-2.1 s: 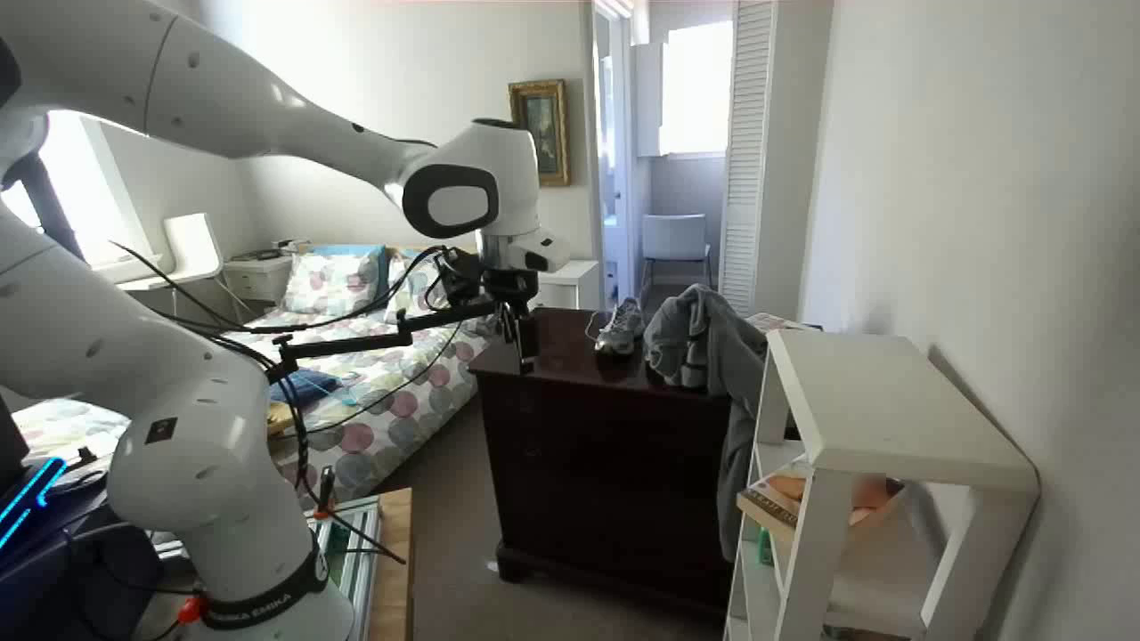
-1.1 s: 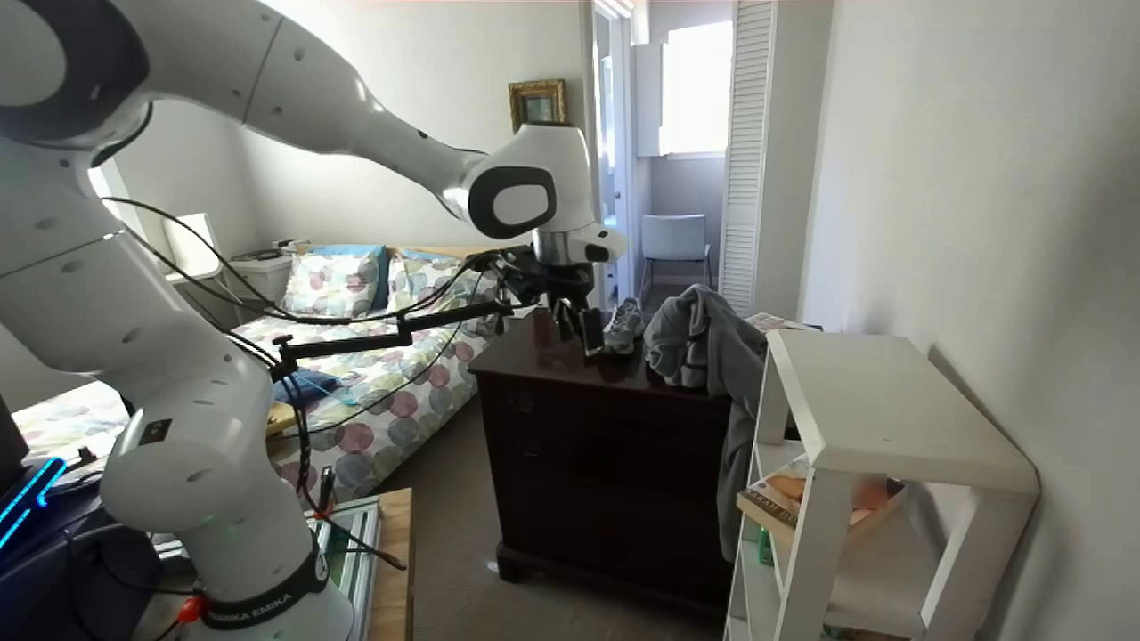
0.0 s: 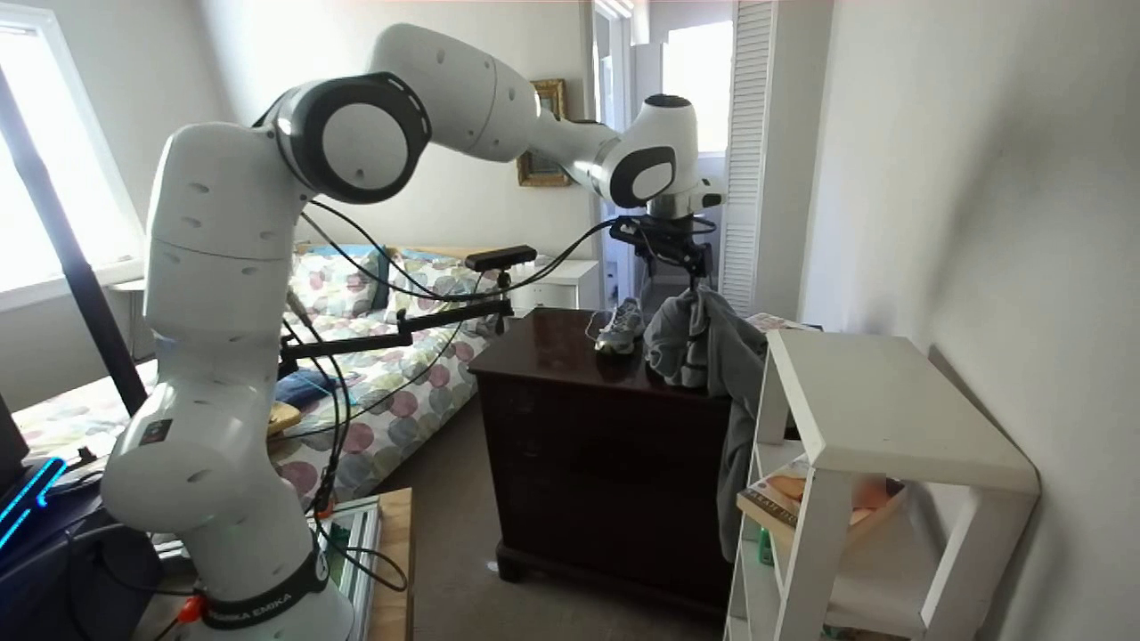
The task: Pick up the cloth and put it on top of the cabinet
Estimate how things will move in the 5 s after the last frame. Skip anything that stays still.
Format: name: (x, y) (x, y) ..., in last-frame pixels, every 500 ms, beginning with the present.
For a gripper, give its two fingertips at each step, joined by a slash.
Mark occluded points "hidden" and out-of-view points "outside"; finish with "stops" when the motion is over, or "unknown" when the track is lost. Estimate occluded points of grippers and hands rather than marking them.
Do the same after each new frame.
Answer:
gray cloth: (720, 369) (720, 369) (720, 369) (720, 369) (720, 369) (720, 370) (727, 351) (741, 315) (755, 278) (766, 249) (809, 227)
gripper: (693, 289)/(655, 276) (694, 291)/(656, 277) (706, 295)/(667, 284) (718, 310)/(678, 303) (722, 316)/(683, 313) (709, 328)/(691, 326) (712, 303)/(708, 303) (739, 227)/(735, 227) (753, 152)/(749, 152) (764, 123)/(760, 124) (809, 107)/(805, 108)

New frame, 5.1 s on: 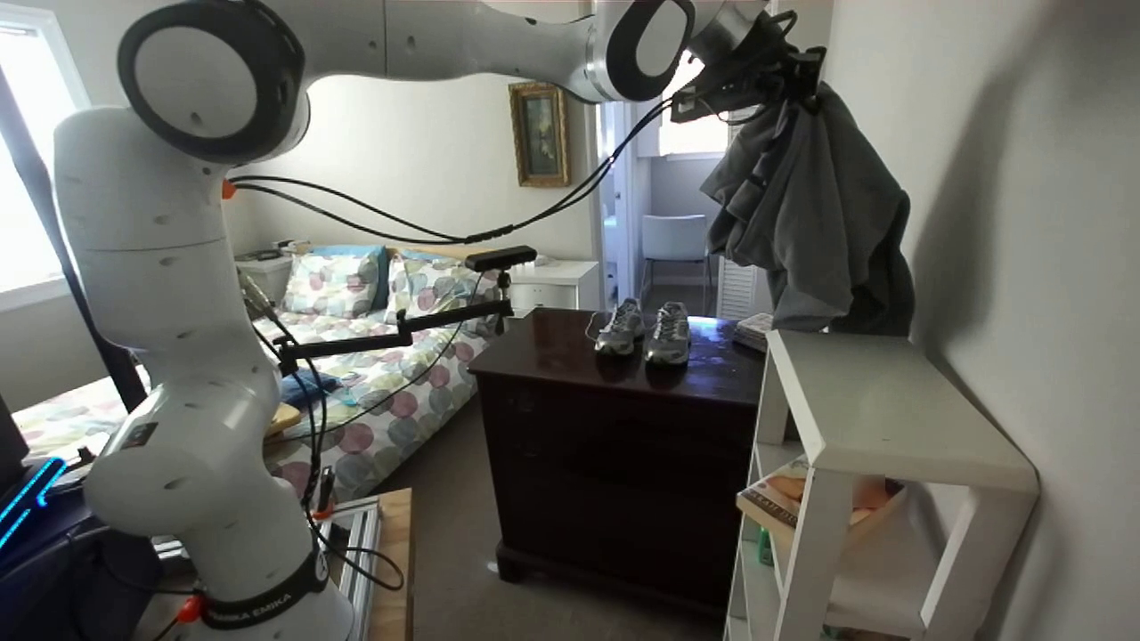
gray cloth: (816, 224) (849, 239) (863, 270) (866, 291) (873, 302) (901, 347) (901, 388) (907, 397) (912, 388) (908, 382) (905, 381)
gripper: (818, 108)/(813, 109) (879, 137)/(874, 138) (901, 205)/(898, 205) (892, 229)/(890, 229) (904, 242)/(902, 242) (976, 327)/(975, 326) (935, 436)/(936, 434) (932, 460)/(933, 457) (946, 409)/(947, 405) (931, 401)/(932, 396) (920, 400)/(920, 393)

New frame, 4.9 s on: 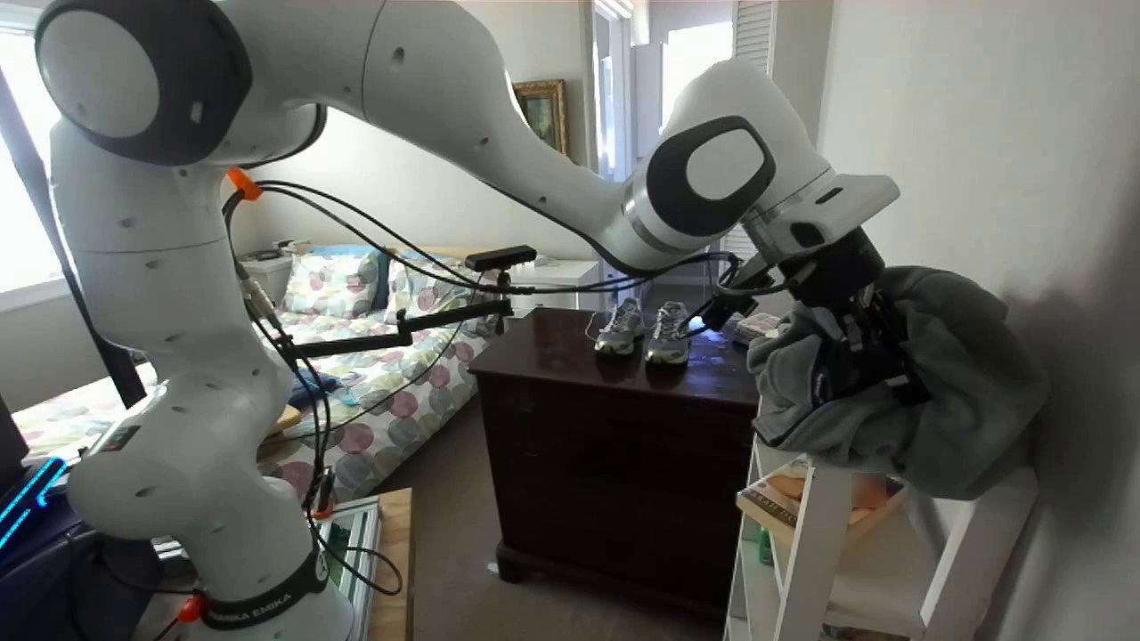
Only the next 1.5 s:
gripper: (920, 400)/(920, 395) (884, 331)/(895, 312) (762, 198)/(810, 195) (710, 142)/(755, 135)

